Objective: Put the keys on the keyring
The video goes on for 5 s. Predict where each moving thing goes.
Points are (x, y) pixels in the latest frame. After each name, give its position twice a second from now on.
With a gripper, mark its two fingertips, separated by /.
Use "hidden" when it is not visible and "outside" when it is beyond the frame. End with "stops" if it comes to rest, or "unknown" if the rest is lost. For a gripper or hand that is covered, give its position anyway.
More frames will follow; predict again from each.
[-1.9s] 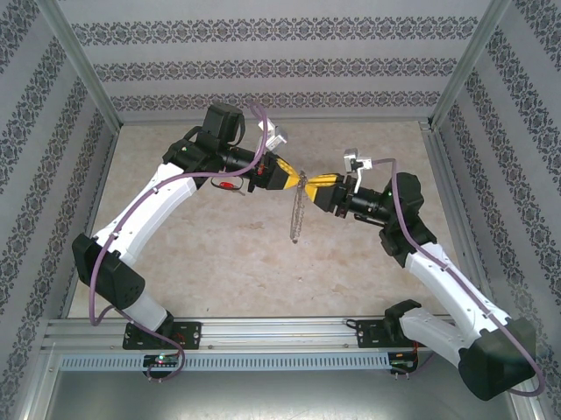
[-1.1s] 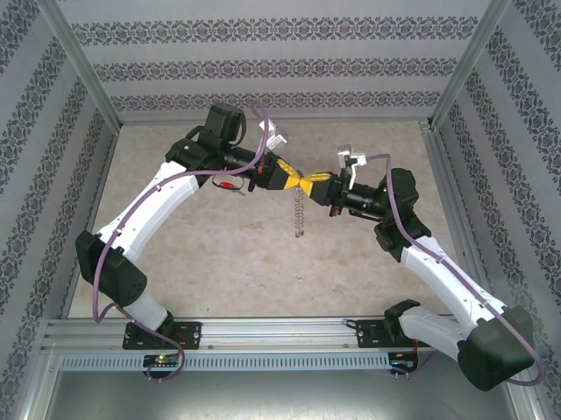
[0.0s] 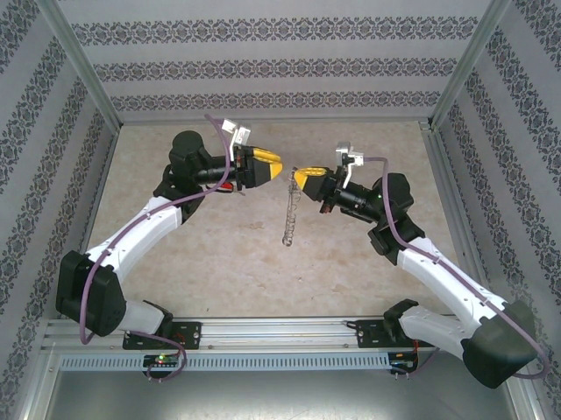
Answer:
large metal keyring with clips: (291, 207) (289, 195) (286, 204) (285, 205) (279, 196) (266, 183) (229, 161) (193, 147) (185, 146) (184, 147) (189, 152)
key with red tag: (231, 187) (231, 187) (231, 187) (231, 187) (231, 187) (231, 187) (231, 187) (231, 187) (231, 188) (234, 189) (244, 194)
robot's left gripper: (280, 160)/(282, 167) (286, 162)/(287, 169) (290, 172)/(291, 177) (292, 175)/(292, 176) (291, 181)/(291, 181) (263, 159)/(263, 159) (215, 130)/(215, 130) (175, 122)/(175, 122) (166, 122)/(166, 122) (168, 122)/(168, 122) (170, 125)/(171, 125)
robot's right gripper: (296, 174)/(296, 174) (294, 173)/(294, 173) (294, 173)/(294, 173) (294, 173)/(294, 172) (300, 169)/(309, 160) (302, 162)/(316, 163) (247, 170)/(264, 171) (229, 181)/(246, 177) (223, 184)/(238, 178) (227, 188)/(236, 185) (238, 192)/(239, 192)

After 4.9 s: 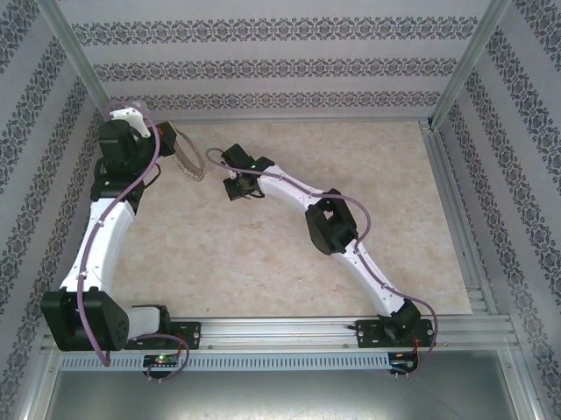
large metal keyring with clips: (188, 152) (196, 150) (233, 161) (255, 188) (264, 206) (262, 199) (260, 202) (259, 204) (260, 206) (260, 203) (271, 209)
key with red tag: (238, 191) (265, 207) hidden hidden (312, 236) (313, 235) (312, 235) (312, 235) (312, 235) (313, 235) (317, 222)
robot's left gripper: (171, 125)/(171, 125) (176, 125)/(177, 125) (224, 138)/(224, 138) (254, 165)/(254, 165) (254, 181)/(255, 181) (252, 181)/(253, 181) (252, 182)/(253, 182) (253, 183)/(253, 184) (254, 183)/(254, 183) stops
robot's right gripper: (236, 190)/(236, 190) (262, 202)/(263, 201) (310, 217)/(311, 217) (327, 239)/(328, 238) (304, 227)/(316, 225) (313, 224)/(329, 224) (312, 232)/(323, 233) (308, 226)/(317, 227) (311, 227)/(315, 227) (313, 225)/(314, 225) (325, 204)/(325, 204)

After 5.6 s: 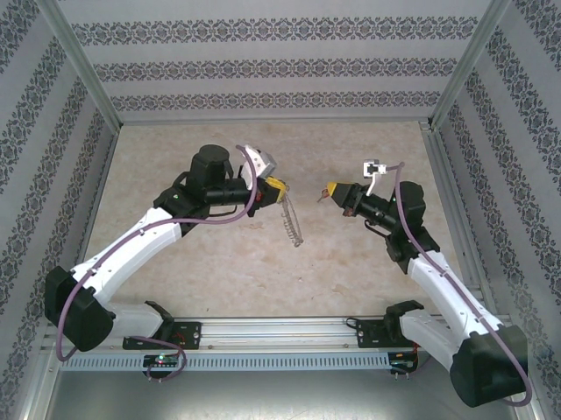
large metal keyring with clips: (290, 215) (296, 220) (300, 223) (301, 224) (302, 226) (302, 228) (296, 230) (298, 229) (299, 229) (300, 223) (300, 216)
key with red tag: (323, 195) (315, 203) (309, 209) (308, 211) (308, 213) (304, 217) (302, 219) (303, 219) (304, 220) (305, 214) (307, 207)
robot's left gripper: (285, 189)/(285, 189) (293, 196)/(293, 196) (298, 202)/(298, 203) (303, 205)/(303, 205) (302, 207)/(302, 208) (302, 209)/(302, 209) (301, 210)/(301, 210) (300, 211)/(300, 211) (300, 210)/(300, 210) (302, 205)/(302, 205) (304, 197)/(304, 198)
robot's right gripper: (328, 185)/(329, 185) (328, 186)/(328, 186) (310, 197)/(310, 196) (310, 200)/(310, 199) (309, 202)/(310, 201) (304, 203)/(304, 202) (302, 203)/(302, 203) (300, 204)/(300, 203) (304, 206)/(304, 206) (309, 206)/(309, 206) (318, 205)/(325, 198)

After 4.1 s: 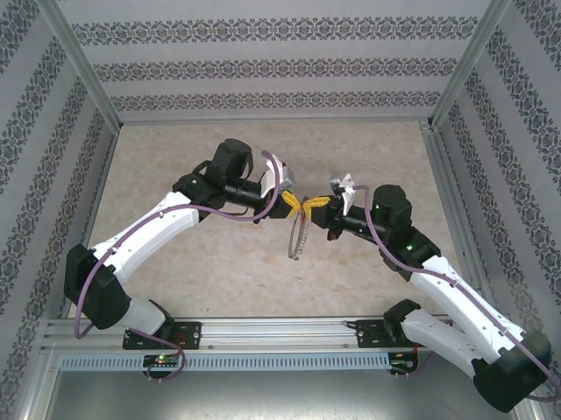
large metal keyring with clips: (300, 228) (300, 221) (300, 214) (302, 213) (304, 213) (302, 213) (301, 213) (300, 210) (299, 208) (296, 207) (290, 203)
key with red tag: (304, 220) (305, 213) (307, 206) (306, 203) (306, 201) (305, 202) (305, 203) (304, 201) (303, 199) (301, 197) (295, 194)
robot's left gripper: (300, 209)/(300, 209) (302, 205)/(302, 205) (304, 196)/(304, 196) (305, 193)/(305, 193) (305, 190)/(305, 190) (305, 190)/(305, 190) (303, 189)/(303, 190) (304, 188)/(304, 188) (304, 185)/(304, 185) (285, 169)/(288, 177) (283, 167)/(285, 177)
robot's right gripper: (305, 206)/(305, 205) (308, 207)/(308, 207) (320, 204)/(327, 197) (313, 197)/(319, 192) (310, 196)/(310, 196) (316, 202)/(319, 198) (309, 194)/(314, 189) (304, 191)/(307, 188) (305, 189)/(305, 188) (302, 185)/(302, 185) (295, 183)/(295, 183)

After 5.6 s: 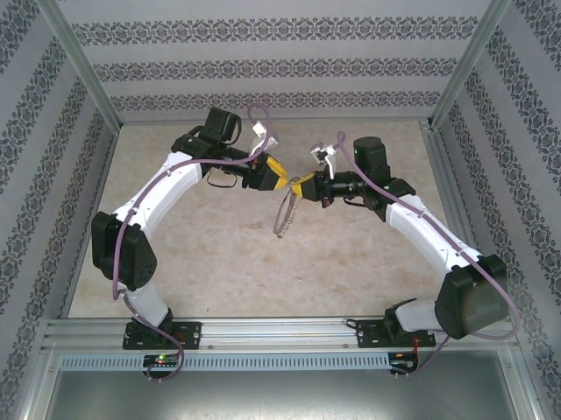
large metal keyring with clips: (287, 207) (287, 205) (286, 204) (286, 203) (285, 202) (286, 195) (288, 199) (287, 191) (283, 199) stops
key with red tag: (294, 199) (293, 198) (291, 197) (289, 196) (287, 194) (287, 183) (290, 184) (289, 181) (289, 187) stops
robot's left gripper: (285, 176)/(286, 183) (287, 179)/(287, 185) (287, 181)/(288, 186) (290, 184)/(290, 184) (285, 181)/(285, 181) (283, 171)/(283, 171) (285, 171)/(285, 172) (285, 173)/(285, 174) (287, 176)/(287, 176) stops
robot's right gripper: (293, 188)/(293, 188) (292, 186)/(292, 186) (292, 186)/(292, 186) (292, 186)/(292, 185) (310, 188)/(318, 181) (297, 199)/(308, 191) (297, 197)/(310, 188) (302, 194)/(315, 186) (282, 196)/(295, 187) (283, 193)/(292, 186) (285, 191)/(294, 184)

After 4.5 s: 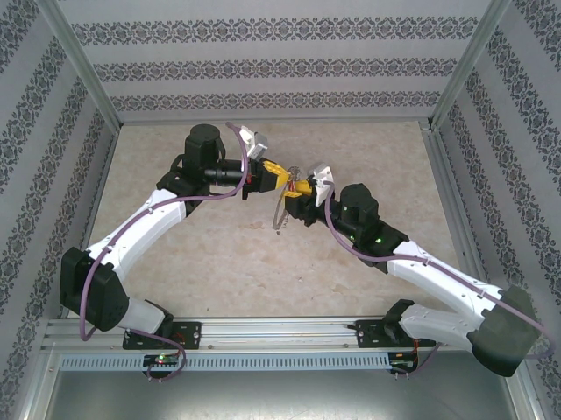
large metal keyring with clips: (286, 199) (285, 199) (285, 199) (281, 200) (282, 203) (287, 202) (281, 188) (280, 170) (278, 151) stops
key with red tag: (291, 187) (292, 185) (291, 186) (286, 192) (289, 194) (290, 191) (286, 180) (284, 159) (285, 142) (283, 137) (283, 136)
robot's left gripper: (288, 177)/(288, 177) (288, 178)/(288, 178) (288, 177)/(288, 177) (287, 179)/(287, 179) (287, 179)/(287, 179) (287, 177)/(287, 177) (283, 168)/(283, 169) (278, 141)/(278, 141) (280, 124)/(280, 124) (278, 119)/(278, 119) (278, 119)/(278, 119)
robot's right gripper: (283, 193)/(292, 186) (285, 191)/(294, 184) (288, 192)/(288, 191) (279, 198)/(279, 197) (283, 206)/(293, 196) (301, 185)/(309, 180) (309, 151)/(315, 151) (300, 123)/(303, 124) (293, 111)/(294, 112) (295, 110)/(295, 111) (285, 117)/(285, 118)

